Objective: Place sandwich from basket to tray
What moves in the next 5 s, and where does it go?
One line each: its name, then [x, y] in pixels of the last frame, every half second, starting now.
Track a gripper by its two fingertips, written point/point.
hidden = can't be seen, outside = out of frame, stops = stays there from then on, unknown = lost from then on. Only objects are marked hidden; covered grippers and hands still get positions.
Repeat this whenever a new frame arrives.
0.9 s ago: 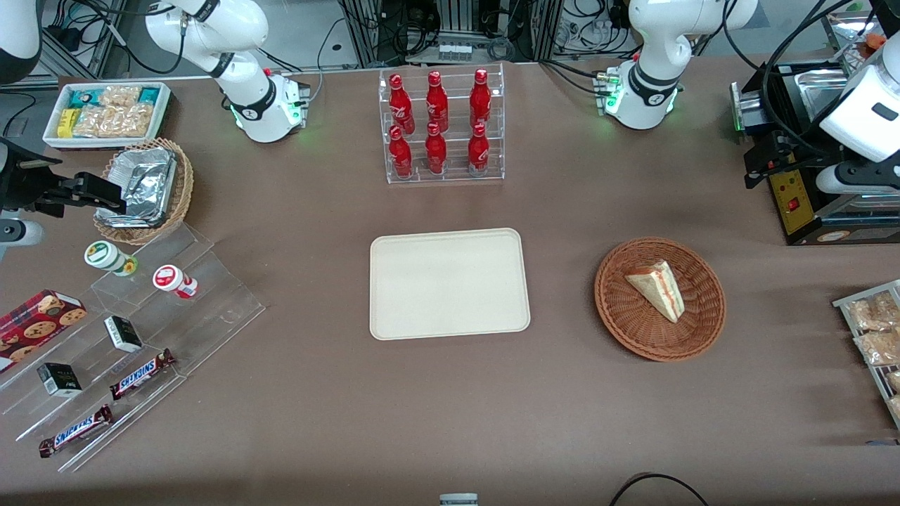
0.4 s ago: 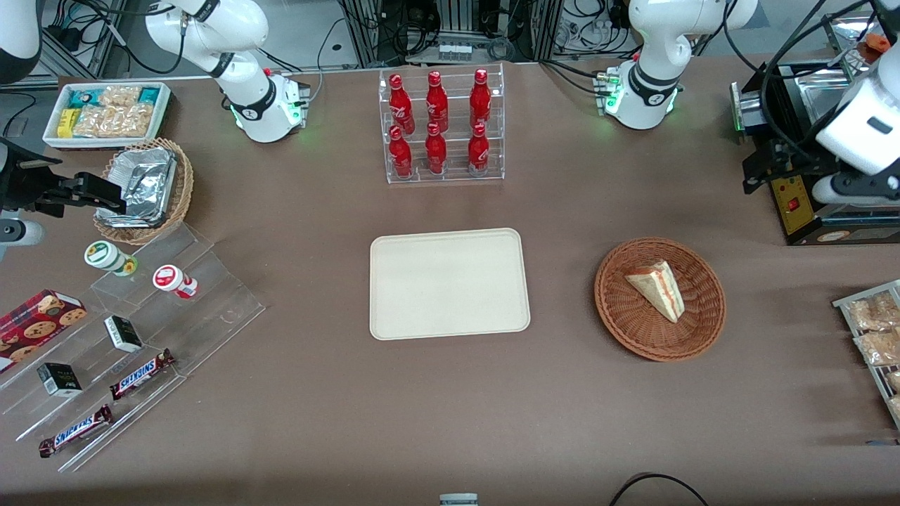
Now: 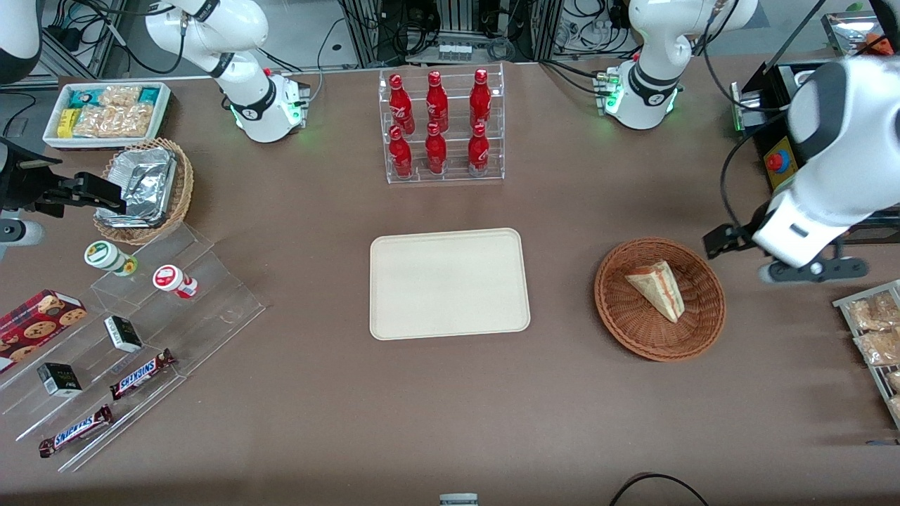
triangular sandwich: [658, 288] [658, 288] [658, 288] [658, 288] [659, 298] [627, 287] [518, 276] [477, 273] [460, 272] [442, 271] [442, 271]
gripper: [709, 256]/[761, 252] [675, 281]/[712, 265] [645, 286]/[678, 269] [639, 288]/[671, 271] [649, 290]/[664, 283] [637, 267]/[644, 265] [507, 246]/[515, 246] [449, 252]/[455, 253] [438, 258]/[444, 258] [431, 259]/[449, 260] [413, 263]/[453, 261]

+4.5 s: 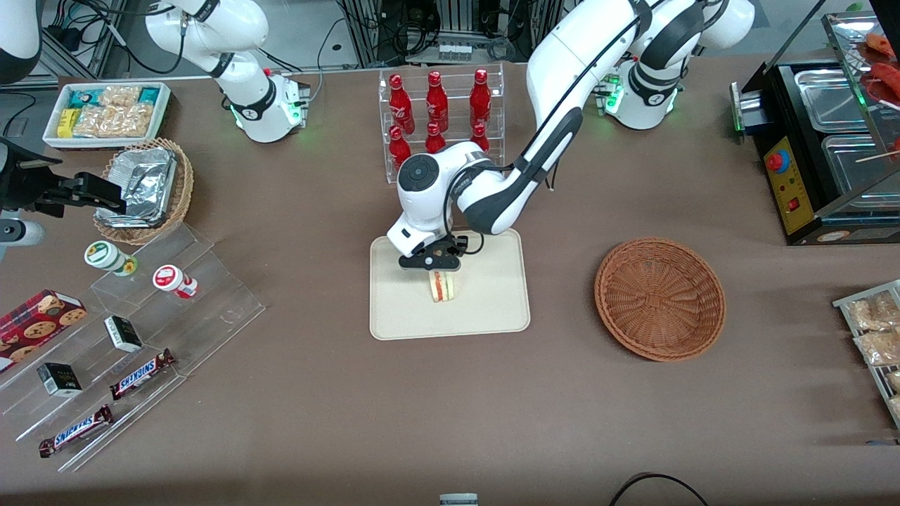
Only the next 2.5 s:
gripper: [431, 259]/[450, 260] [414, 263]/[454, 261] [481, 258]/[527, 244] [605, 234]/[661, 224] [705, 198]/[764, 200] [759, 187]/[820, 192]

